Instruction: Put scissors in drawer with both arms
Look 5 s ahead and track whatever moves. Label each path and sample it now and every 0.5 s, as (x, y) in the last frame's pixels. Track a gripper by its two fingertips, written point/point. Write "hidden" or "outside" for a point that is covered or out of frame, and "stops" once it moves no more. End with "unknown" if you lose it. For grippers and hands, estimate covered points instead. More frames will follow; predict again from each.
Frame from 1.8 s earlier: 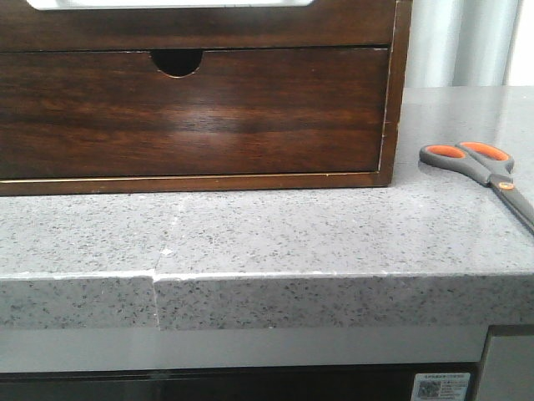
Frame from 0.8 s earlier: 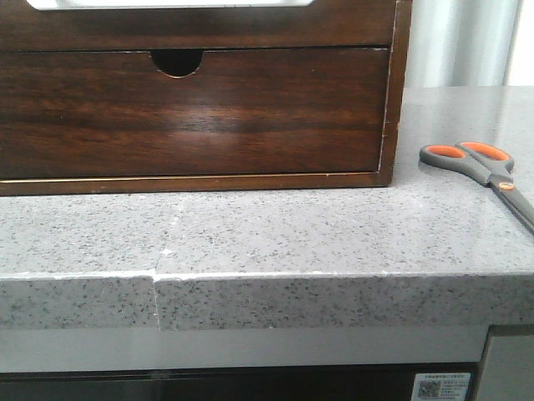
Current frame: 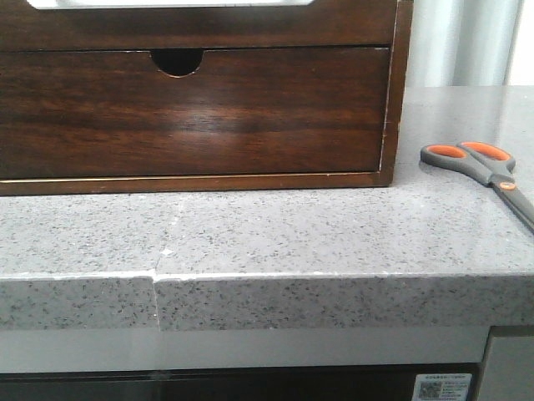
wooden drawer with white handle: (192, 23) (192, 23) (192, 23) (192, 23) (192, 23) (192, 23) (192, 23) (192, 23) (192, 23) (197, 23) (214, 25)
left gripper: outside outside outside outside outside outside (100, 2)/(100, 0) (104, 6)/(104, 0) (104, 5)/(104, 0) (80, 6)/(80, 0) outside

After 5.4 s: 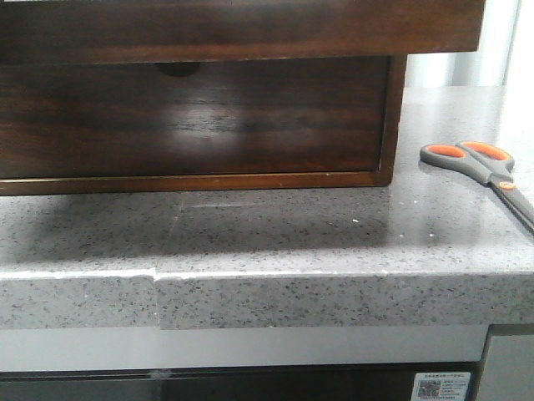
wooden drawer with white handle: (227, 26) (228, 27) (228, 33) (228, 38) stops
right gripper: outside outside outside outside outside outside outside outside (503, 206)/(532, 197) (518, 203)/(532, 197) (531, 193)/(532, 188)

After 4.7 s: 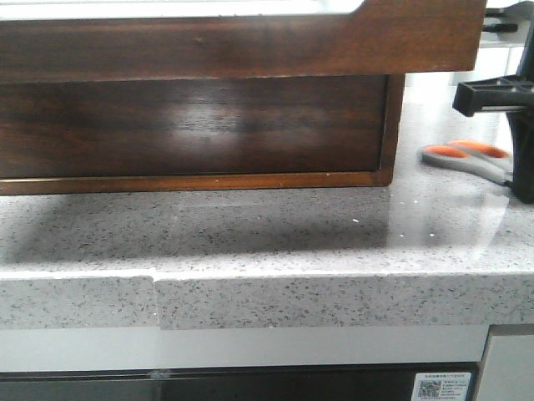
right gripper: (527, 201)/(532, 196) (532, 187)/(532, 183) outside outside outside outside outside outside outside outside outside

